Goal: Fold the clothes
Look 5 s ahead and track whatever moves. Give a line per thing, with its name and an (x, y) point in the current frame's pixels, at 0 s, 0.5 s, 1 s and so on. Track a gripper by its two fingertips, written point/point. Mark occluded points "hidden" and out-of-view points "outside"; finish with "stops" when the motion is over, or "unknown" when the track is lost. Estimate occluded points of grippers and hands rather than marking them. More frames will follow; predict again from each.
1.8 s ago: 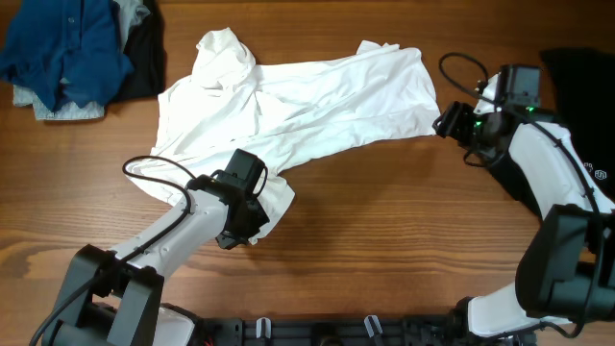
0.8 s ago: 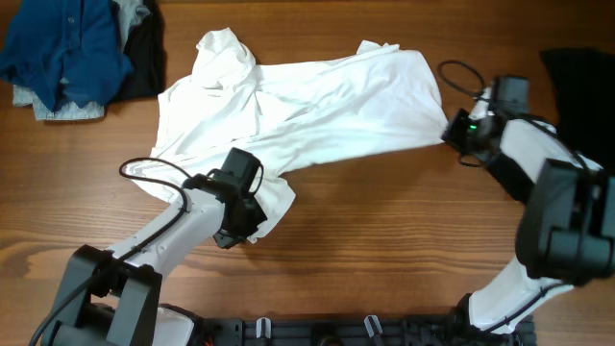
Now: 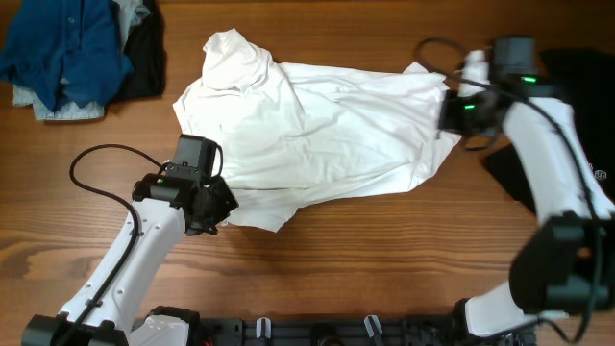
robot's left gripper: (220, 209)/(221, 209) (218, 206)/(218, 206) (218, 206)/(218, 206) (218, 206)/(218, 206) (217, 206)/(217, 206) (217, 206)/(217, 206) (193, 173)/(193, 173) (142, 134)/(142, 134) (149, 141)/(149, 140) stops
robot's right gripper: (436, 122)/(437, 123) (391, 135)/(425, 141) (396, 142)/(417, 147) (399, 138)/(412, 141) (395, 135)/(402, 137) (399, 139)/(401, 139) (437, 131)/(437, 131) (521, 135)/(522, 135) (449, 177)/(474, 191) (410, 194)/(437, 204) (410, 193)/(430, 202)

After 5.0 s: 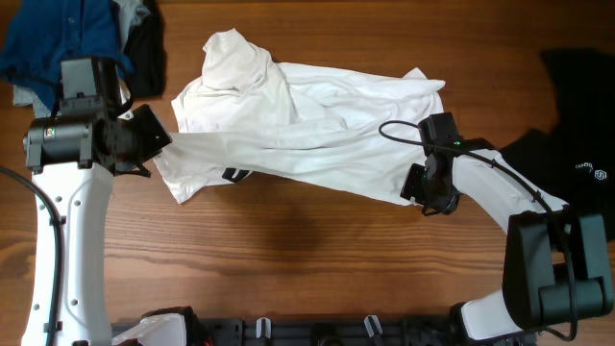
white t-shirt: (307, 126) (307, 128) (306, 139) (302, 149) (298, 142) stops
robot's left gripper: (152, 141)/(152, 141) (153, 144)/(153, 144) (161, 179)/(161, 179) (184, 185)/(184, 185) (190, 166)/(190, 166) (195, 156)/(195, 156) (172, 162)/(214, 147) (170, 103)/(217, 90) (179, 111)/(224, 98) stops
robot's right gripper: (410, 193)/(430, 202) (437, 195)/(437, 196) (501, 186)/(501, 186) (508, 188)/(509, 189) (486, 173)/(487, 173) (457, 170)/(457, 170) (447, 167)/(460, 172) (444, 105)/(478, 112) (428, 119)/(447, 121) (429, 119)/(435, 119) (443, 106)/(443, 106)

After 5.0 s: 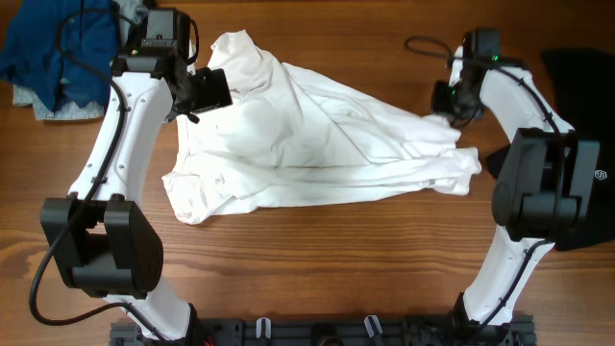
white t-shirt: (303, 143) (316, 123) (320, 119) (320, 119) (320, 119) (320, 119) (320, 119) (324, 117) (332, 114) (345, 110) (347, 110)
robot's right gripper: (443, 106)/(443, 106) (497, 49)/(497, 49) (485, 44)/(522, 56) (467, 80)/(496, 90) (478, 80)/(499, 89) (478, 78)/(496, 86) (475, 87)/(490, 93) (482, 90)/(483, 90) (517, 37)/(518, 38) (525, 28)/(527, 29) (528, 29)/(528, 29)

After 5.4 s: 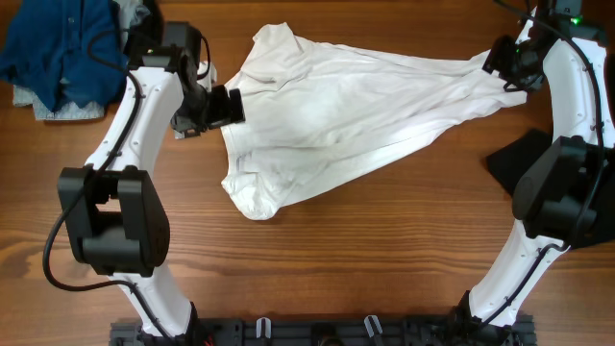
white t-shirt: (347, 110) (347, 110) (342, 111) (327, 118) (312, 122) (320, 117) (328, 112) stops
robot's left gripper: (203, 134)/(244, 123) (251, 192)/(289, 193) (266, 211)/(275, 211) (216, 202)/(216, 202) (189, 179)/(189, 179) (194, 177)/(194, 177) (194, 176)/(195, 176) (195, 173)/(195, 173) stops
robot's right gripper: (484, 68)/(507, 80) (469, 79)/(496, 94) (467, 86)/(494, 101) (467, 102)/(488, 114) (422, 119)/(445, 128) (424, 127)/(443, 134) (468, 74)/(484, 82) (467, 54)/(503, 74) (468, 99)/(511, 125) (453, 157)/(483, 177) (467, 162)/(472, 165)

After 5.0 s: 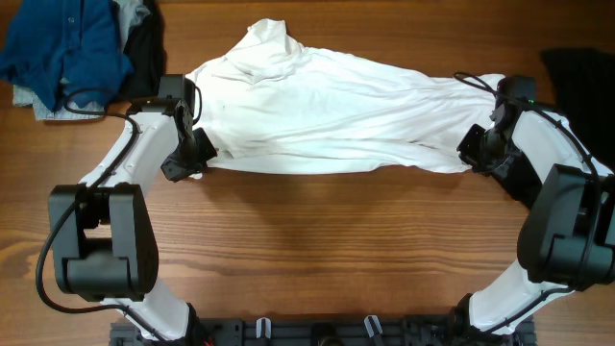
robot's left gripper: (195, 169)/(195, 169) (195, 169)/(195, 168) (195, 167)/(195, 167) (180, 166)/(198, 158) (205, 154)/(241, 150) (230, 159)/(246, 157) (232, 164)/(244, 163) (239, 159)/(239, 159) (234, 109)/(234, 109) (236, 88)/(236, 88) (221, 84)/(257, 78)
robot's right gripper: (467, 162)/(472, 165) (492, 135)/(496, 138) (495, 130)/(496, 131) (492, 131)/(493, 131) (491, 130)/(491, 130) (491, 130)/(491, 130) (491, 130)/(491, 130) (491, 130)/(491, 130) (491, 119)/(491, 119) (487, 110)/(487, 110) (470, 112)/(488, 124)

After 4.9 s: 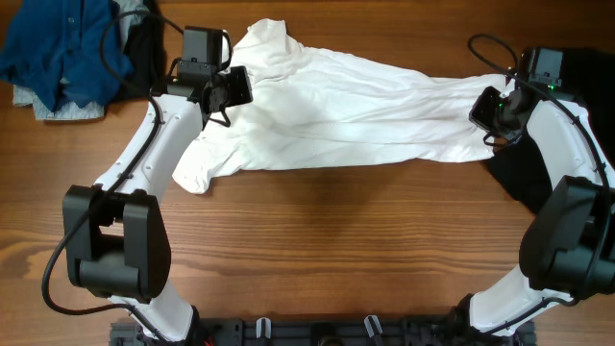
robot's left gripper: (230, 86)/(248, 83) (224, 72)/(267, 68) (226, 16)/(267, 19) (233, 31)/(270, 35) (249, 32)/(261, 34) (254, 33)/(254, 33) (240, 22)/(240, 22) (228, 75)/(228, 75) (221, 86)/(248, 84) (234, 85)/(246, 84) (239, 81)/(239, 81)
robot's right gripper: (476, 117)/(482, 120) (459, 98)/(494, 114) (466, 79)/(506, 93) (464, 81)/(504, 94) (464, 81)/(504, 94) (464, 80)/(504, 94) (464, 76)/(501, 89) (455, 81)/(491, 94) stops

